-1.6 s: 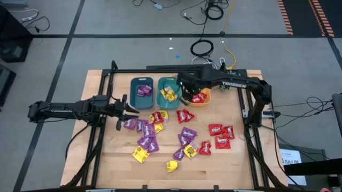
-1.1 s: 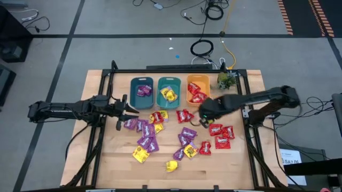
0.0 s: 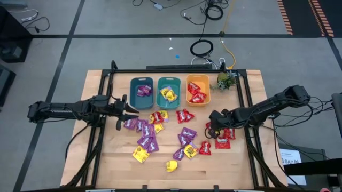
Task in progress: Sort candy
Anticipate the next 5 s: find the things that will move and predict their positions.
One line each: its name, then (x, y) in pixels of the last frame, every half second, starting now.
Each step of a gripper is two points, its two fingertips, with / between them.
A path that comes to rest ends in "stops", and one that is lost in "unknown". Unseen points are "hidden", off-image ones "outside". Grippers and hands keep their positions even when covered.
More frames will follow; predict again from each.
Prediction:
red candy packet: (213, 129) (207, 115) (201, 100) (197, 89) stops
purple candy packet: (131, 123) (131, 123) (131, 122) (131, 122) (131, 122) (131, 122) (131, 122) (131, 122) (131, 122) (133, 119) (137, 110)
robot's left gripper: (139, 113)/(139, 116) (139, 113)/(139, 116) (139, 112)/(139, 116) (140, 110)/(139, 114) (140, 109)/(139, 114) (139, 105)/(140, 109) (132, 111)/(135, 114) (126, 118)/(130, 120) (128, 119)/(132, 122) (131, 122)/(131, 122) (133, 119)/(133, 119)
robot's right gripper: (213, 127)/(214, 125) (205, 107)/(205, 107) (204, 81)/(205, 81) (201, 84)/(206, 81) (199, 94)/(204, 92) (198, 101)/(203, 97) (199, 109)/(203, 104) (198, 107)/(202, 102) (198, 107)/(202, 102) (198, 107)/(202, 101) (196, 106)/(199, 101)

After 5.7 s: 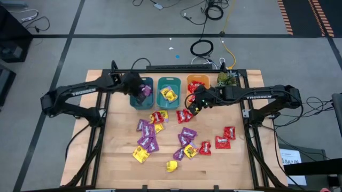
robot's left gripper: (142, 91)/(142, 91) (140, 90)/(142, 92) (138, 98)/(140, 100) (138, 111)/(141, 113) (149, 123)/(152, 124) (149, 130)/(151, 131) (149, 131)/(149, 131) (151, 130)/(152, 130) (148, 128)/(152, 131) (148, 125)/(153, 130) (151, 126)/(155, 133)
robot's right gripper: (191, 104)/(196, 101) (191, 106)/(196, 103) (191, 107)/(195, 103) (191, 112)/(195, 107) (192, 116)/(195, 111) (193, 119)/(196, 113) stops

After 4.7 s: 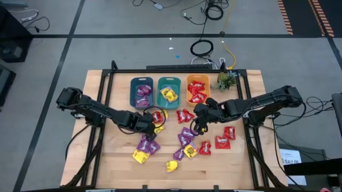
red candy packet: (229, 133) (229, 133) (229, 133) (229, 133) (229, 133) (229, 133) (229, 133) (229, 133) (229, 133) (229, 133) (226, 126)
purple candy packet: (147, 133) hidden hidden (146, 118) (145, 101) (144, 90) stops
robot's left gripper: (148, 124)/(153, 131) (148, 130)/(153, 136) (148, 134)/(149, 136) (152, 130)/(152, 130) (147, 101)/(147, 101) (141, 85)/(142, 87) (139, 83)/(142, 86) (137, 94)/(138, 97) (138, 100)/(140, 103) (139, 108)/(140, 111) (138, 109)/(139, 113)
robot's right gripper: (193, 119)/(196, 113) (193, 119)/(196, 113) (193, 119)/(196, 113) (192, 119)/(195, 113) (189, 119)/(193, 113) (189, 116)/(193, 112) (189, 116)/(193, 112) (203, 122)/(208, 118) (227, 130)/(233, 128) (225, 133)/(231, 132) (224, 124)/(225, 124)

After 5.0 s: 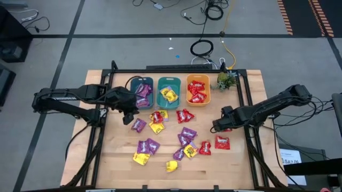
red candy packet: (226, 126) (209, 110) (200, 100) (193, 91) stops
red candy packet: (222, 142) (222, 142) (222, 142) (222, 142) (222, 142) (222, 142) (222, 143) (220, 143) (215, 131) (208, 109) (203, 94)
robot's left gripper: (138, 109)/(139, 113) (138, 115)/(138, 118) (134, 116)/(134, 119) stops
robot's right gripper: (224, 124)/(225, 124) (210, 102)/(211, 102) (202, 83)/(204, 82) (200, 85)/(207, 83) (210, 106)/(216, 105) (220, 139)/(225, 139) (221, 143)/(226, 143) (218, 144)/(223, 144) (221, 143)/(222, 143) (211, 116)/(211, 116) (206, 86)/(207, 86)

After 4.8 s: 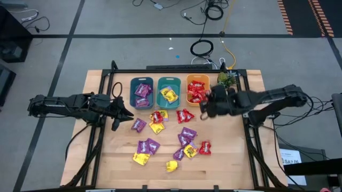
red candy packet: (204, 96) (202, 92) (199, 87) (197, 83) (199, 90) (201, 94) stops
robot's left gripper: (134, 116)/(134, 119) (134, 116)/(134, 119) (134, 116)/(134, 119) (134, 116)/(134, 119) (134, 116)/(134, 119) (134, 116)/(134, 119) (134, 116)/(134, 119) (134, 115)/(134, 119) (134, 116)/(134, 119) (136, 116)/(136, 119) (139, 123)/(140, 126)
robot's right gripper: (208, 95)/(208, 95) (203, 80)/(204, 80) (203, 83)/(203, 83) (200, 79)/(200, 79) (202, 85)/(207, 83) (202, 90)/(208, 86) (202, 103)/(208, 100) (199, 127)/(205, 123) (195, 135)/(200, 130) (192, 141)/(196, 135) (189, 145)/(192, 139)

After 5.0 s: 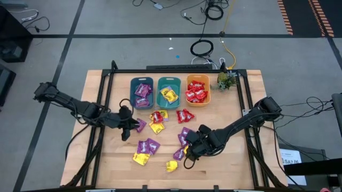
yellow candy packet: (191, 150) (191, 150) hidden (189, 143) (178, 116) (173, 89) (170, 89) (169, 92) stops
robot's left gripper: (139, 123)/(140, 126) (139, 123)/(140, 126) (139, 123)/(140, 126) (139, 123)/(140, 126) (139, 123)/(140, 126) (139, 123)/(140, 126) (140, 120)/(140, 124) (139, 119)/(140, 124) (139, 118)/(140, 126) (132, 116)/(136, 120) (131, 120)/(137, 123)
robot's right gripper: (189, 145)/(192, 139) (189, 155)/(192, 148) (187, 156)/(190, 151) (189, 148)/(189, 148) (177, 117)/(177, 117) (172, 86)/(172, 86) (168, 88)/(168, 88) (166, 88)/(169, 86) (166, 98)/(169, 95) (174, 114)/(177, 110) (174, 122)/(176, 118)

